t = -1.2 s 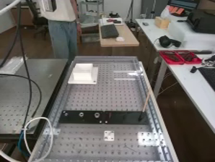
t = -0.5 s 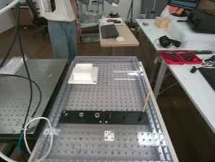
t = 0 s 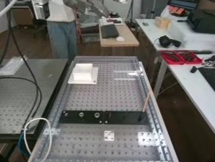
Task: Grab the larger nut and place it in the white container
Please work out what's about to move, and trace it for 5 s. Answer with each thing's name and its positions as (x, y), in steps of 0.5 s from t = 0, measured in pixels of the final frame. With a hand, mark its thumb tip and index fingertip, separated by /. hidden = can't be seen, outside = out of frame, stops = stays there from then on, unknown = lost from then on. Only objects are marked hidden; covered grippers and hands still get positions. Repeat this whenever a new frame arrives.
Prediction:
five-fingered robot hand: (101, 6)/(123, 1) (94, 30)/(114, 25) (76, 66)/(94, 64) (72, 86)/(82, 94) (74, 94)/(77, 106) (77, 102)/(79, 111) (78, 110)/(82, 118) (79, 113)/(82, 119) stops
human hand in black glove on the left: outside outside (51, 4)/(56, 6) (54, 14)/(57, 16) (57, 20)/(59, 23) (59, 23)/(60, 25) (60, 25)/(61, 27) (61, 26)/(62, 28) stops

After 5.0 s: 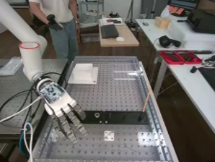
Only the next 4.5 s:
five-fingered robot hand: (81, 113)/(84, 119) (81, 113)/(83, 118) (81, 112)/(83, 117) (82, 110)/(84, 115) (90, 88)/(93, 90) (98, 59)/(102, 57) (91, 55)/(95, 54) (87, 57)/(92, 56) (89, 50)/(99, 48) (94, 37)/(110, 32)
human hand in black glove on the left: (62, 27)/(63, 29) (62, 27)/(63, 29) (62, 26)/(63, 28) (63, 24)/(64, 26) (64, 17)/(66, 18) (65, 11)/(67, 12) (62, 12)/(64, 13) (60, 12)/(63, 13) outside outside
bare human hand on the right: (77, 32)/(79, 35) (77, 32)/(79, 35) (77, 32)/(79, 35) (78, 32)/(79, 35) (77, 32)/(79, 36) (77, 33)/(78, 36) (76, 33)/(78, 36) (79, 32)/(82, 35) (92, 31)/(97, 32) (100, 29)/(107, 30)

